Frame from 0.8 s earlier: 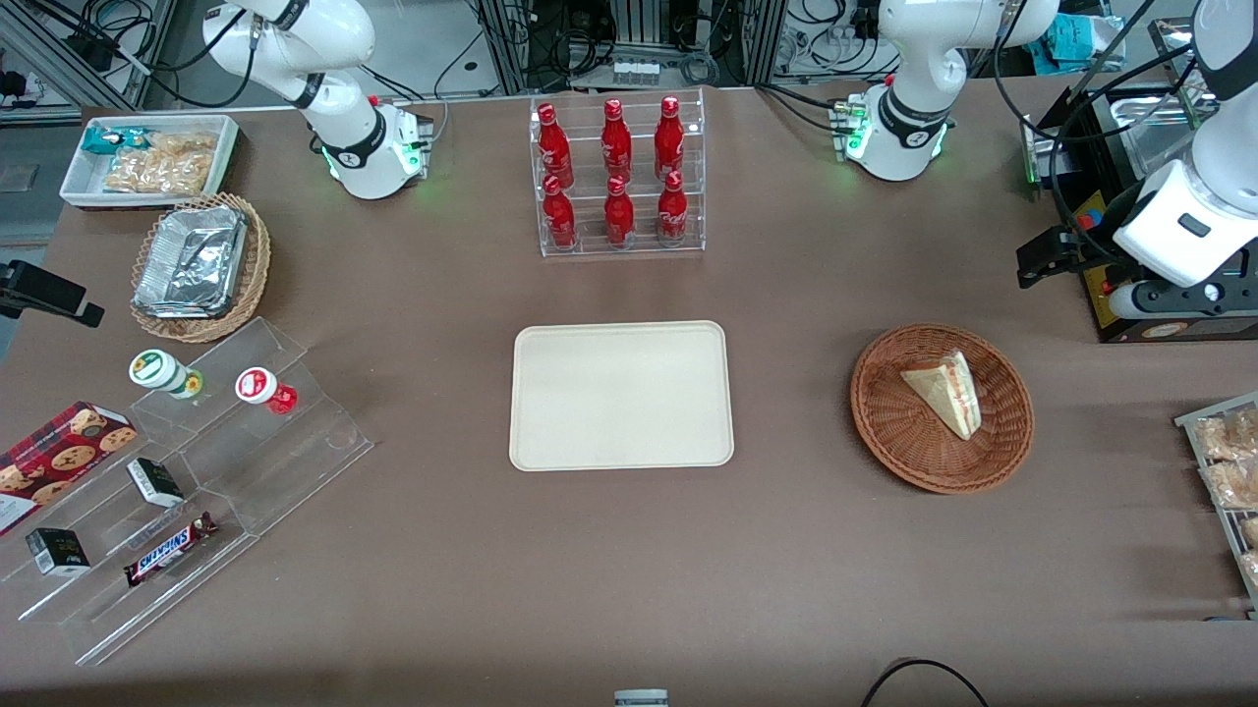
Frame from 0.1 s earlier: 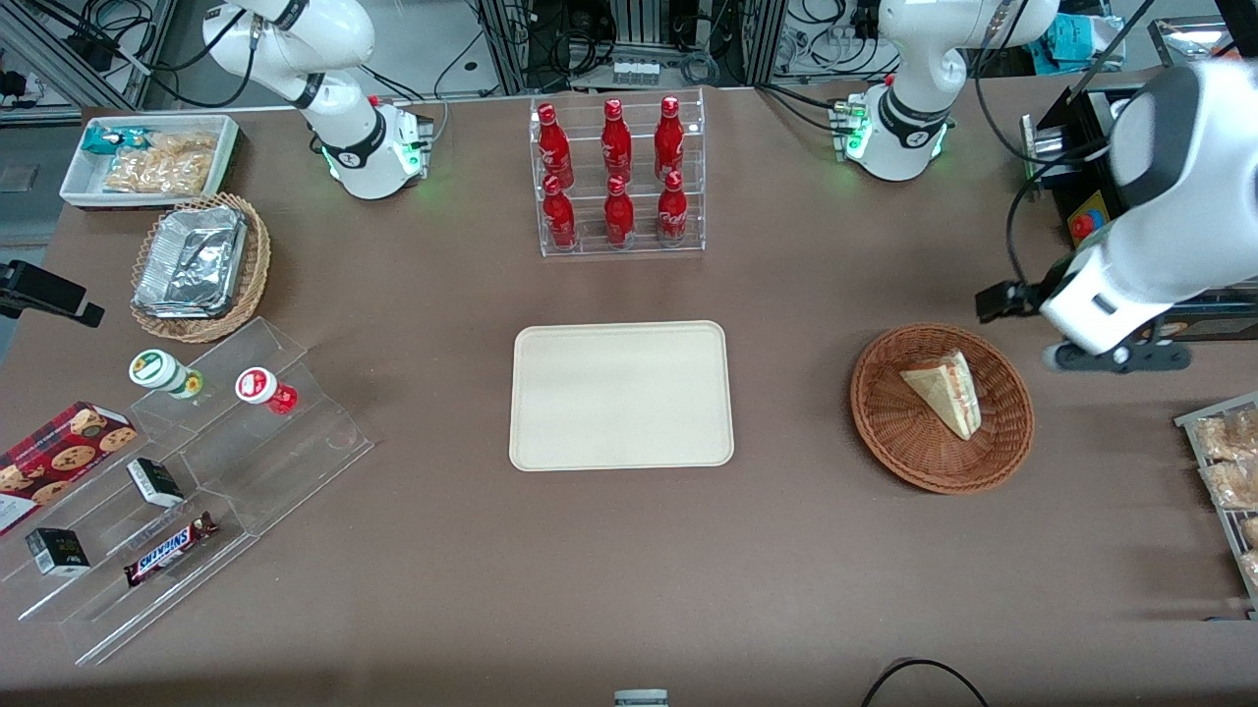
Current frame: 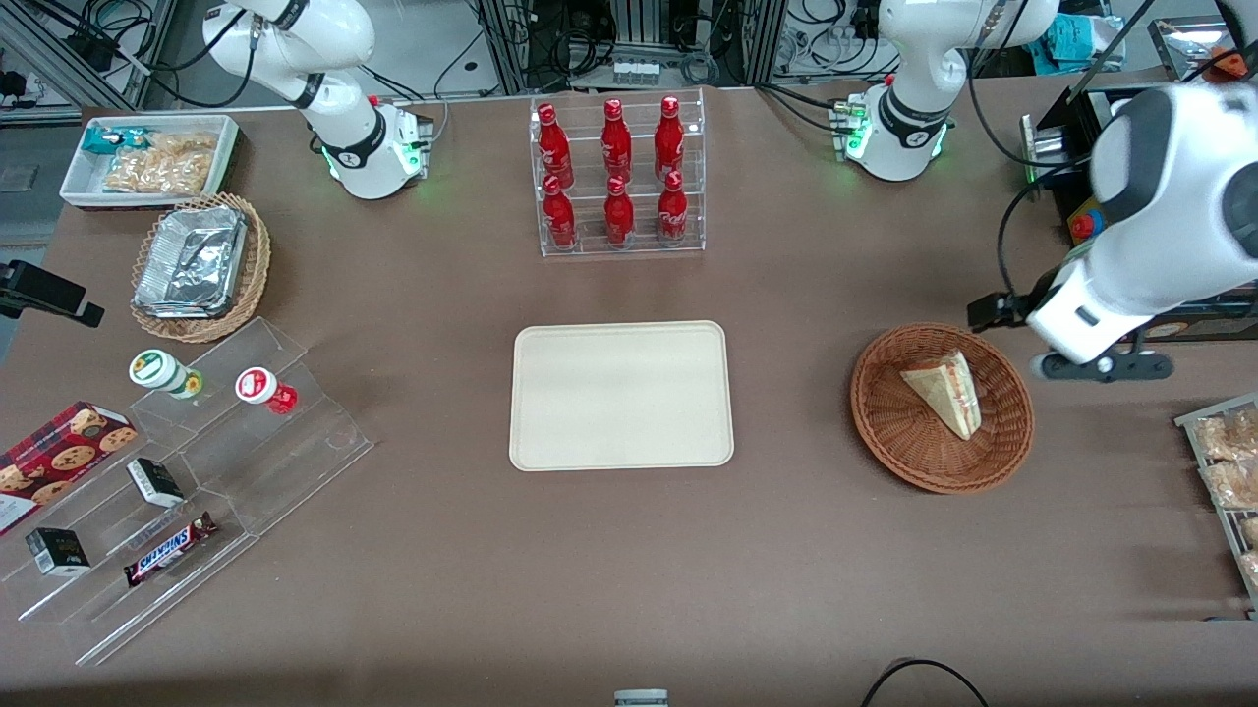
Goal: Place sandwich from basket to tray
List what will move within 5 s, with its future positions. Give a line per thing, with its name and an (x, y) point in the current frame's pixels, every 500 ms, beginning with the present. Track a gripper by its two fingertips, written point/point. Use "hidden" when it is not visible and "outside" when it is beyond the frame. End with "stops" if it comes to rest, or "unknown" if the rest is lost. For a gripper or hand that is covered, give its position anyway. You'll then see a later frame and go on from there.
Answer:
wrapped triangular sandwich: (946, 391) (946, 391) (946, 391) (946, 391) (941, 391) (839, 395) (736, 399) (640, 403) (631, 403) (622, 404) (619, 405)
gripper: (977, 327)/(1047, 326) (938, 365)/(995, 360) (937, 393)/(970, 356) (927, 393)/(953, 361) (935, 373)/(943, 366) (844, 359)/(853, 358) (712, 371)/(720, 370) (632, 377)/(639, 375) (608, 384)/(625, 381) (597, 380)/(650, 369) (698, 377)/(754, 364)

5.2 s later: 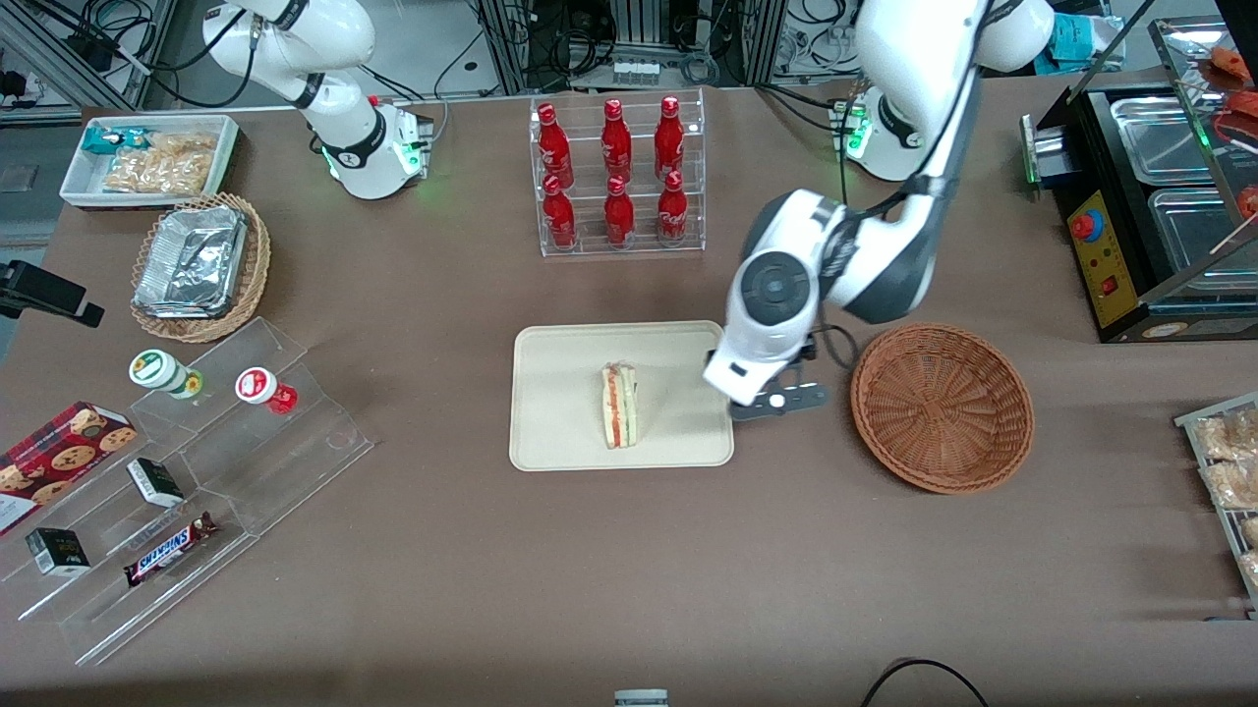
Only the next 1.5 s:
gripper: (730, 373)/(787, 362) (844, 328)/(911, 324) (942, 290)/(1015, 288) (969, 287)/(1043, 285)

